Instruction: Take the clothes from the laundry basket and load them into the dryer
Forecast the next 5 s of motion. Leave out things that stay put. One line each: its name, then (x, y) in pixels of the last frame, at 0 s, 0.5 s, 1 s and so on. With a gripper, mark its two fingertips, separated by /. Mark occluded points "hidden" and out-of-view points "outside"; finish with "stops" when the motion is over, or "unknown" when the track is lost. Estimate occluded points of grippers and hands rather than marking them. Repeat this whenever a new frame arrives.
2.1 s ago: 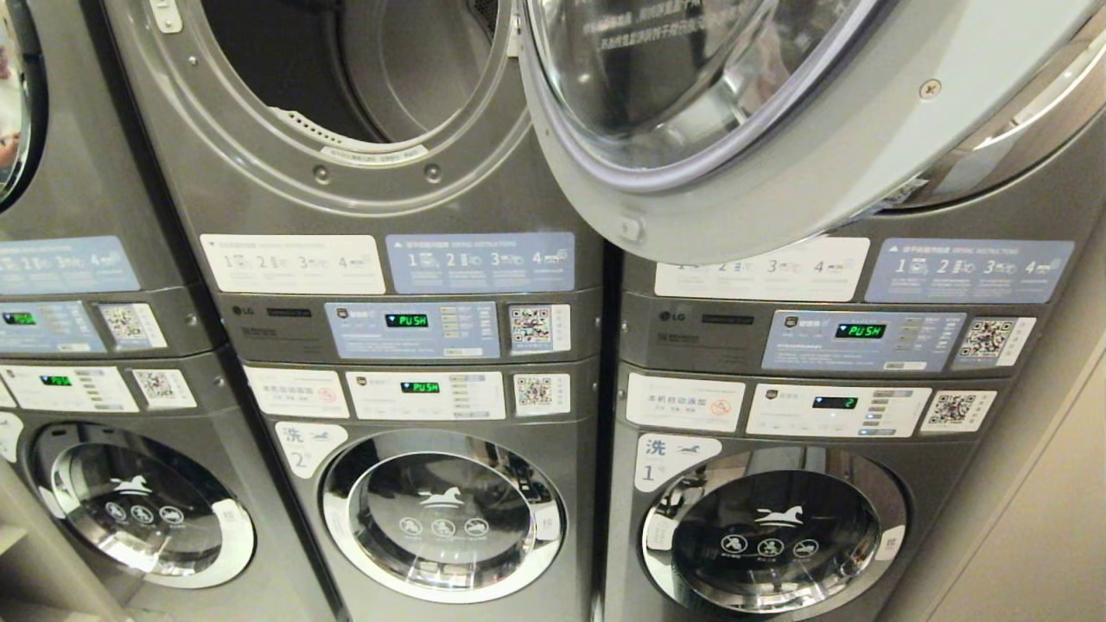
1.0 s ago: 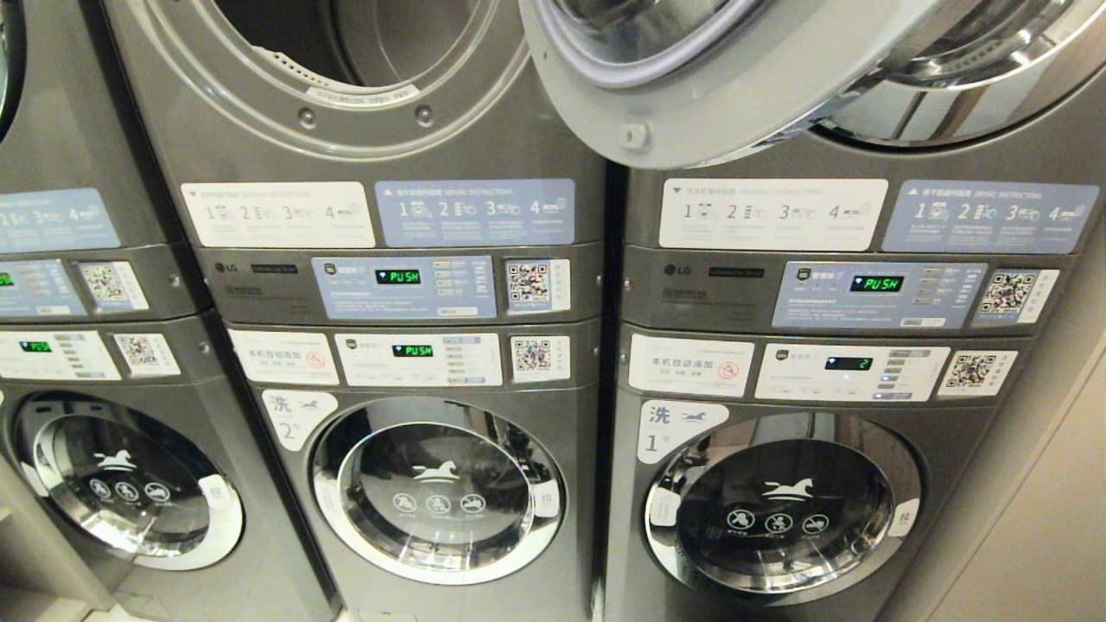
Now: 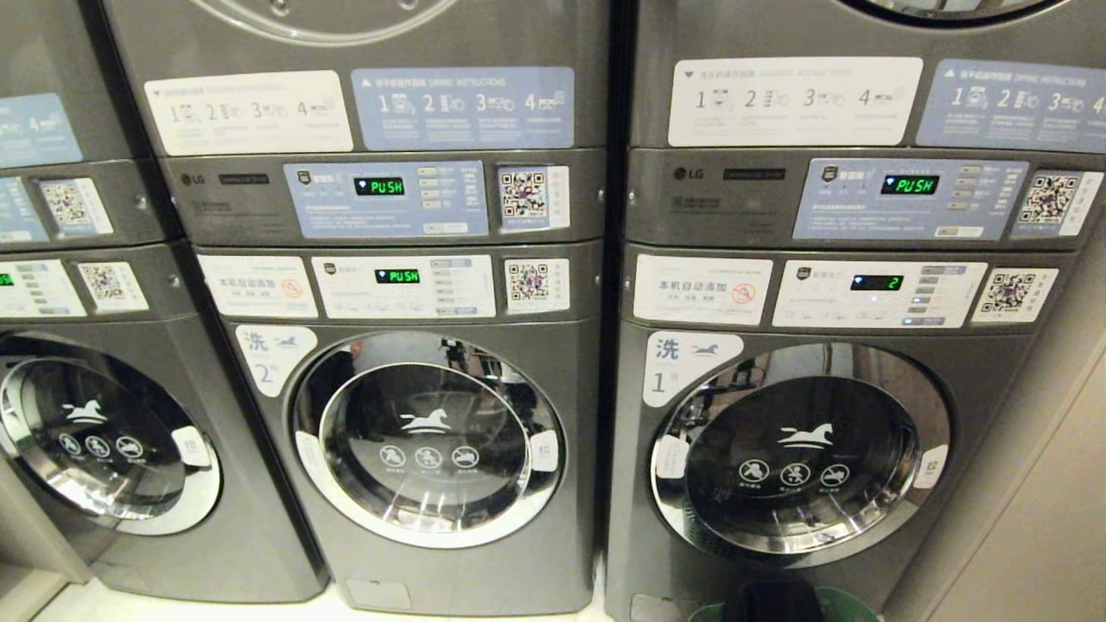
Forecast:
black garment: (776, 605) (783, 592) (789, 585) (791, 583) (791, 582) (791, 582) (791, 582) (795, 578) (799, 572) (808, 562) (818, 552)

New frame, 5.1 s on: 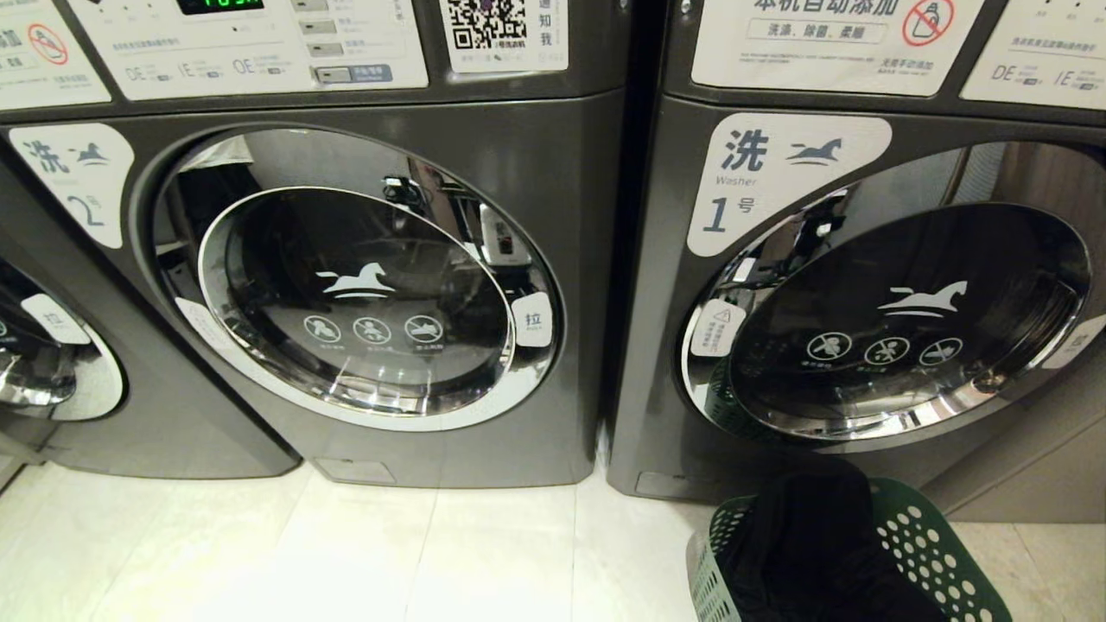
black garment: (819, 551) (832, 544) (847, 535) (863, 525) (880, 517) (887, 514) stops
right gripper: outside outside outside outside outside outside outside outside (904, 612)/(895, 529) (896, 578)/(883, 501) (880, 558)/(868, 486)

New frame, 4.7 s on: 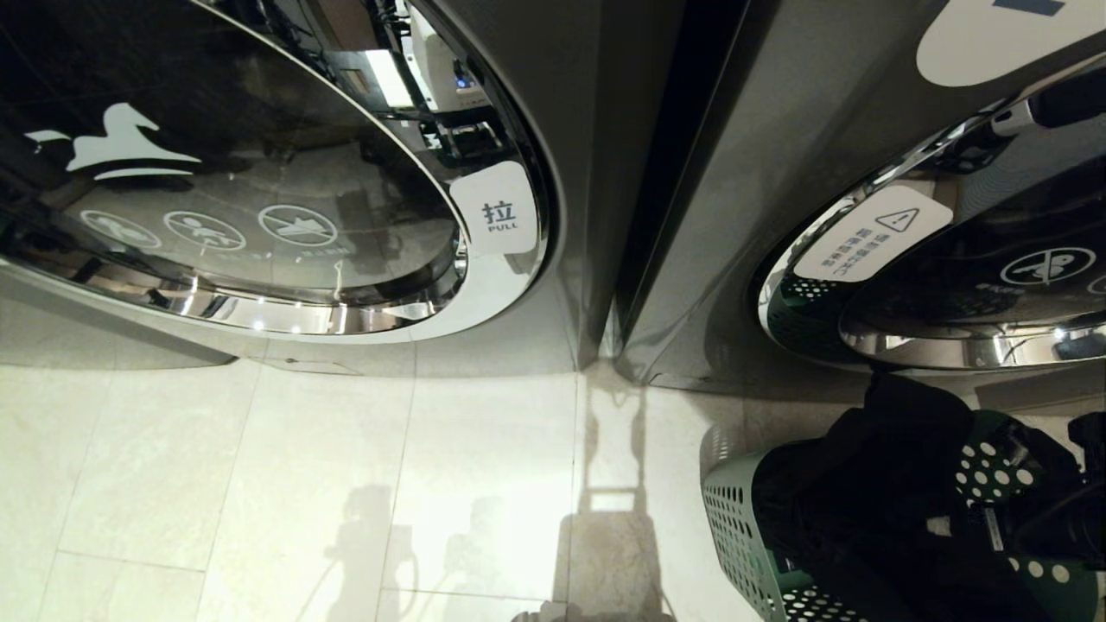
black garment: (888, 513) (888, 513) (888, 513) (888, 513) (889, 513) (893, 513) (916, 512) (931, 508) (932, 509) (923, 531) (914, 553)
right gripper: (892, 563)/(878, 489) (874, 555)/(863, 484) (860, 550)/(851, 487) (855, 535)/(850, 508) (872, 532)/(869, 513) (899, 534)/(897, 522) (952, 558)/(950, 546) (998, 566)/(996, 554) (1014, 568)/(1013, 556) outside outside

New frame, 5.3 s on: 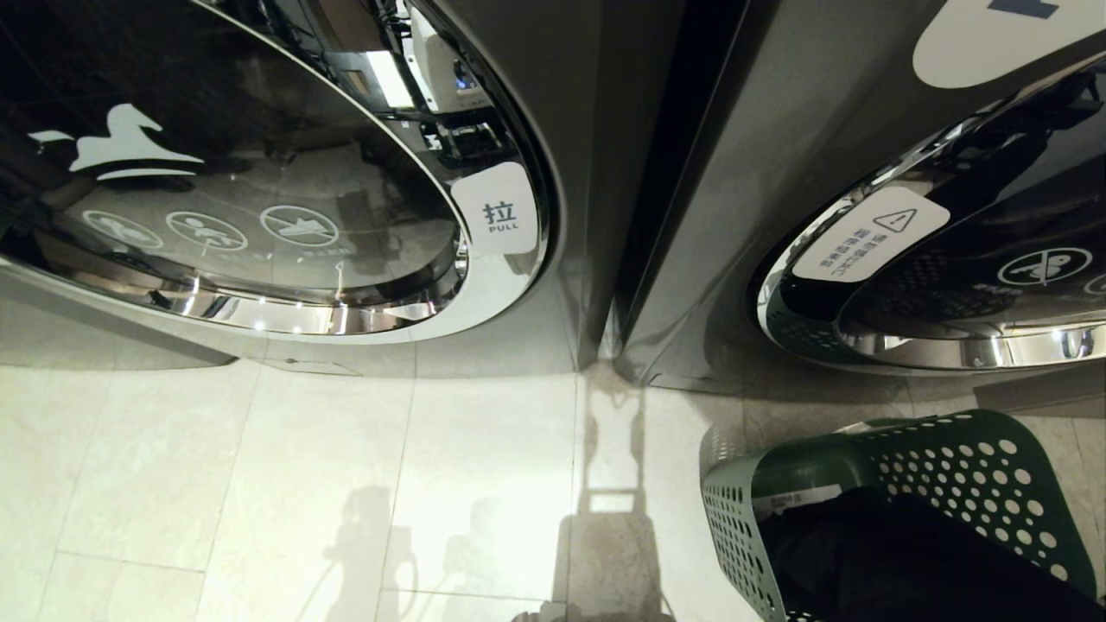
black garment: (909, 565) (910, 567) (908, 570) (904, 576) (906, 584) (907, 592) (914, 598) (947, 605) (986, 609) stops

